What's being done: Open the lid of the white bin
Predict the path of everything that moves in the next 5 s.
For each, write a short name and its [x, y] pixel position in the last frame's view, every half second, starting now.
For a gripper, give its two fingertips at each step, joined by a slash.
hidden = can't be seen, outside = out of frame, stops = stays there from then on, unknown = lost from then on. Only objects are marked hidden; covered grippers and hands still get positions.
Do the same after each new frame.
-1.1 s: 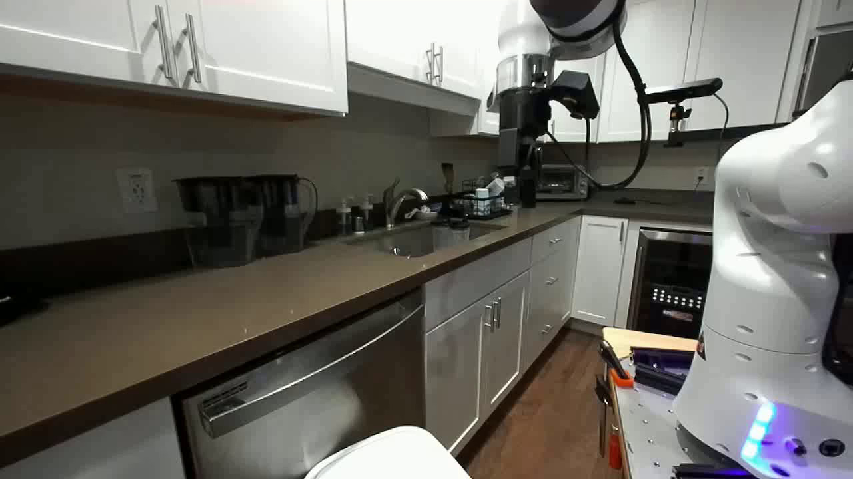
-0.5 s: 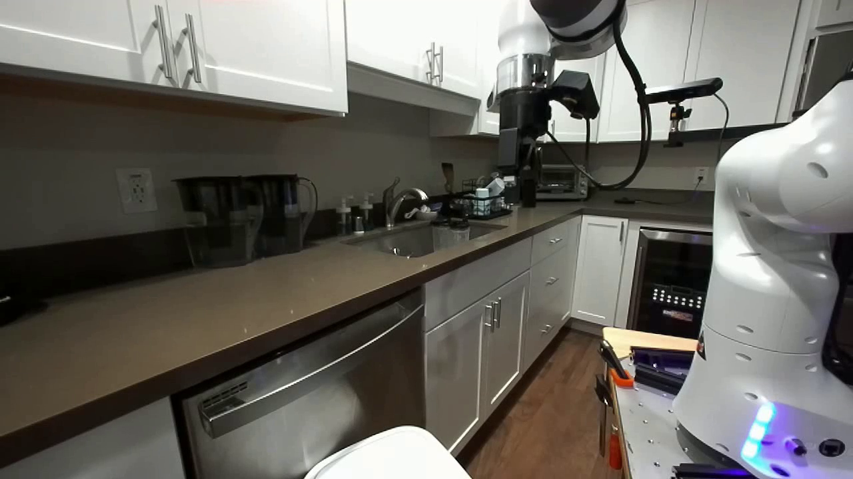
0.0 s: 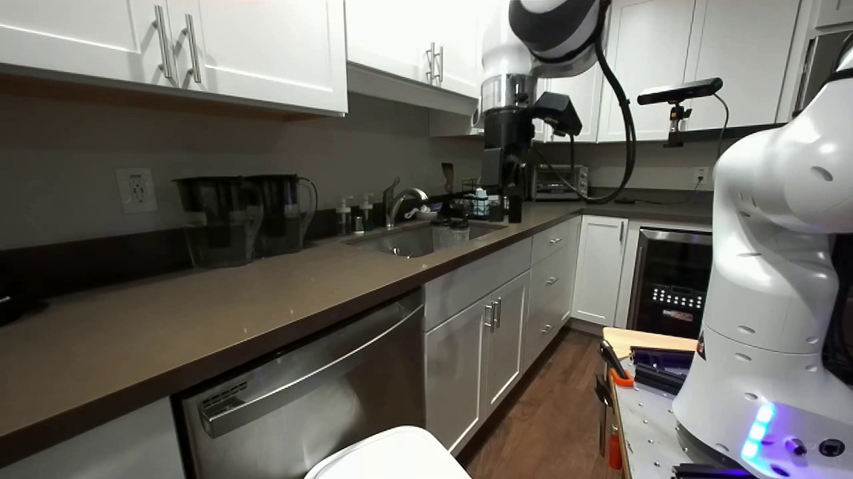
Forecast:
gripper: [515, 224]/[497, 224] [482, 299]/[456, 305] [470, 373]/[439, 386] [436, 441]/[398, 461] outside outside outside outside outside outside outside

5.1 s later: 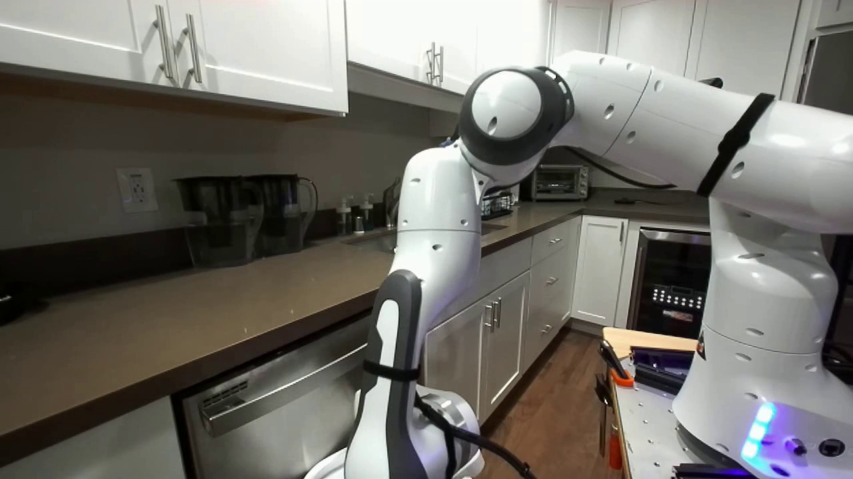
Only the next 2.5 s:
white bin lid: [393, 468] [373, 430] [367, 416] stops
gripper: outside outside outside [514, 433]/[482, 466] [503, 384]/[472, 414] [512, 331]/[485, 358]

